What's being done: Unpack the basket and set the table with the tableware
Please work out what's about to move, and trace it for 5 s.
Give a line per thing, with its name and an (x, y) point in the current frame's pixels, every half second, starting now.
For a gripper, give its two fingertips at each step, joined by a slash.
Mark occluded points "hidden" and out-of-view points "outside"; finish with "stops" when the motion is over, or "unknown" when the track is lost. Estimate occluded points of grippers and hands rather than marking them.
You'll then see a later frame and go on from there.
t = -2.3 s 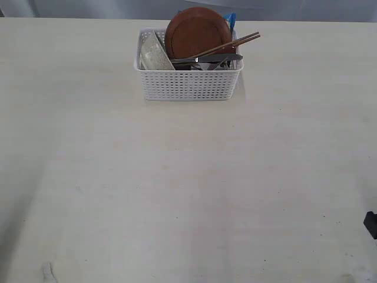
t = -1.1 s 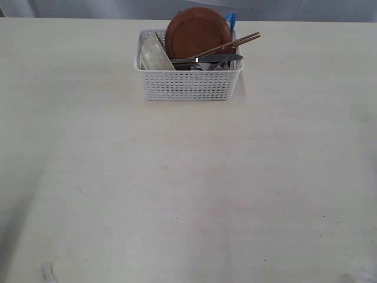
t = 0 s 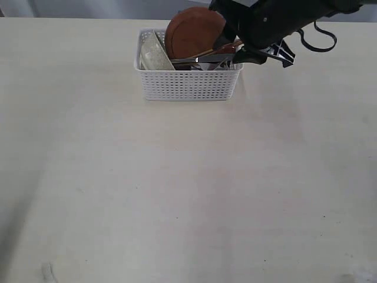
silver fork: (200, 64) (200, 64) (200, 64) (201, 54) (202, 38) (212, 22) (236, 22) (196, 116) (189, 150) (193, 171) (220, 145)
robot's right gripper: (215, 46)/(234, 60) (212, 51)/(230, 64) (214, 57)/(229, 67) (222, 61)/(222, 61) (223, 27)/(223, 27) outside outside (199, 51)/(199, 51) (180, 136)/(180, 135) (162, 124)/(162, 123) (155, 121)/(155, 121)

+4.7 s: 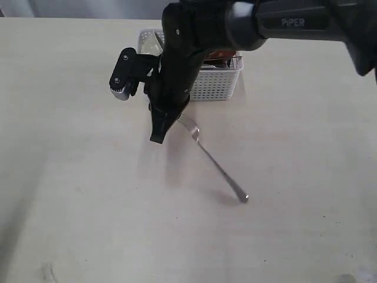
silver fork: (212, 158) (226, 137) (226, 137) (226, 137) (225, 138) (220, 162) (211, 183) (194, 175) (188, 171) (196, 175) (197, 176)
robot's right gripper: (160, 122)/(160, 122) (155, 120)/(155, 120) (205, 126)/(219, 115) (214, 130)/(230, 118) (213, 133)/(224, 124) (217, 148)/(220, 148) (203, 167)/(206, 168) (189, 158)/(192, 158) (187, 160)/(190, 161) (196, 163)/(199, 164) (197, 163)/(200, 163)

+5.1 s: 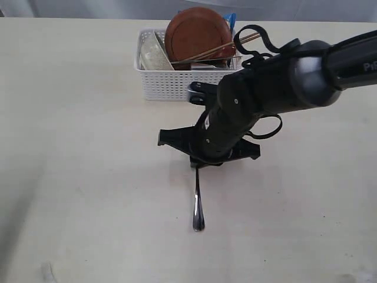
silver table knife: (206, 60) (206, 60) (206, 60) (206, 60) (206, 60) (206, 60) (207, 54) (209, 44) (207, 18) (177, 64) (147, 110)
white plastic basket: (189, 66) (189, 66) (189, 66) (189, 66) (189, 66) (189, 66) (193, 63) (200, 58) stops
robot's right gripper: (196, 163)/(199, 163) (184, 159)/(205, 162) (196, 77)/(220, 76) (224, 39)/(245, 31) (220, 70)/(232, 54) (223, 69)/(233, 51) (232, 59)/(233, 58) (225, 50)/(225, 50) (236, 11)/(237, 10) (207, 29)/(208, 28) (163, 89)/(164, 88)

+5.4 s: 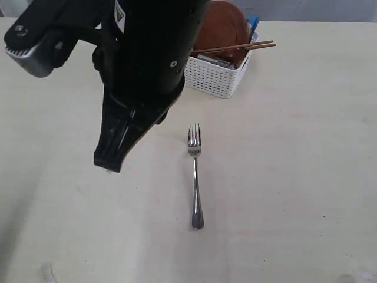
silver table knife: (123, 147) (92, 166) (139, 140) (178, 115) hidden hidden (125, 95) (131, 84) (156, 156) (127, 175) (115, 184)
robot's right gripper: (134, 125)/(134, 124) (103, 126)/(104, 125) (149, 118)/(150, 118) (179, 94)/(180, 93) (124, 91)/(124, 90) (119, 142)/(119, 140) (161, 116)/(161, 115) (155, 102)/(156, 102) (143, 110)/(144, 110) (133, 148)/(134, 148) (145, 156)/(150, 156)

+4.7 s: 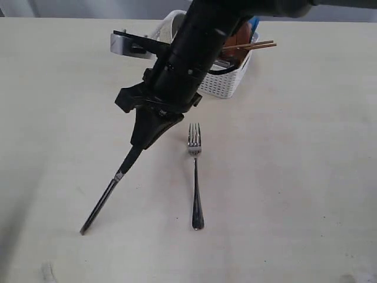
robot's right gripper: (139, 149)/(141, 149) (146, 164)/(154, 164) (144, 157)/(154, 156) (147, 147)/(165, 143) (135, 127)/(153, 117) (110, 200)/(108, 173) (101, 207)/(95, 181) (107, 202)/(104, 192) (89, 182)/(114, 171) (82, 186)/(115, 188) (70, 191)/(99, 202)

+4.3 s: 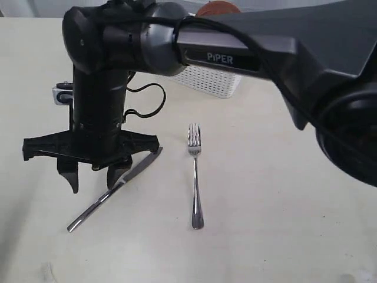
silver table knife: (117, 188) (117, 188) (117, 188) (116, 188) (115, 187) (114, 186) (114, 186) (114, 186) (114, 186) (113, 185) (123, 194)
robot's right gripper: (74, 189)/(109, 185) (62, 185)/(92, 196) (93, 183)/(123, 192) (88, 194)/(114, 209) (95, 197)/(108, 205) (125, 202)/(127, 202) (101, 175)/(124, 188) (106, 177)/(126, 189) (136, 170)/(144, 175) (76, 190)/(92, 191) (98, 212)/(113, 210)

